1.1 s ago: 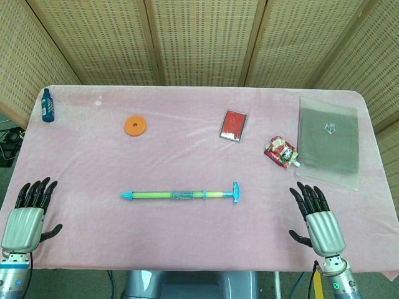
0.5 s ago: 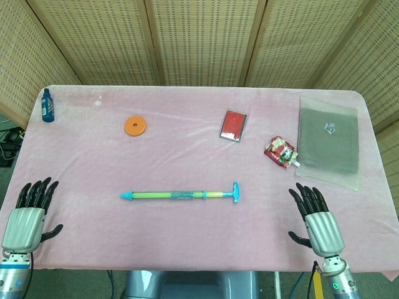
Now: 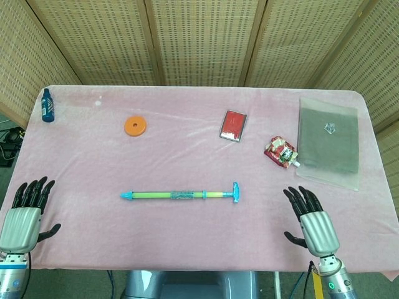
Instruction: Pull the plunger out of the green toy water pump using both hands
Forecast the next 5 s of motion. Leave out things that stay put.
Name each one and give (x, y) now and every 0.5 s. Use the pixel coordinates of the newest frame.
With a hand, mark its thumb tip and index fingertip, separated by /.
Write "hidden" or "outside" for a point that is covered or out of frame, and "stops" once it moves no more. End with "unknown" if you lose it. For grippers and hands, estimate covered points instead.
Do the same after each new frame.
green and blue toy water pump: (181, 195) (181, 195) (181, 195) (181, 195) (181, 195) (181, 195) (181, 199) (181, 191) (177, 191) (170, 192) (165, 188)
left robot hand: (59, 225)/(54, 181) (59, 225)/(54, 181) (59, 224)/(54, 180) (58, 223)/(51, 179) (58, 222)/(51, 179) (59, 222)/(52, 179) (59, 223)/(54, 179) (67, 219)/(65, 178) (81, 208)/(81, 176) (100, 207)/(103, 180) (120, 208)/(123, 184)
right robot hand: (285, 233)/(284, 190) (257, 222)/(254, 194) (228, 219)/(224, 204) (217, 213)/(213, 198) (222, 201)/(219, 188) (226, 197)/(226, 189) (228, 198)/(226, 190) (230, 189)/(229, 181) (228, 185)/(226, 177) (222, 186)/(220, 177) (218, 184)/(217, 176)

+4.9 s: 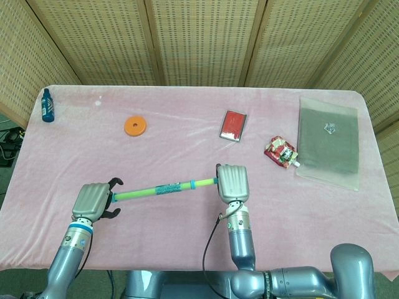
green and blue toy water pump: (166, 189) (163, 188) (163, 189) (165, 188) (165, 184) (166, 182) (170, 180) (178, 185) (187, 200) stops
left robot hand: (119, 209)/(122, 184) (121, 205)/(124, 186) (120, 203)/(123, 189) (118, 201)/(119, 190) (103, 199)/(102, 188) (89, 198)/(88, 187) (91, 197)/(89, 185) (92, 199)/(94, 177) (96, 211)/(97, 168) (87, 223)/(88, 181) (77, 231)/(77, 190)
right robot hand: (219, 184)/(218, 176) (216, 184)/(215, 175) (216, 185)/(215, 176) (219, 184)/(219, 176) (234, 179)/(234, 171) (249, 174)/(251, 166) (257, 172)/(258, 164) (264, 178)/(267, 160) (270, 192)/(276, 154) (264, 202)/(265, 161) (291, 230)/(287, 189)

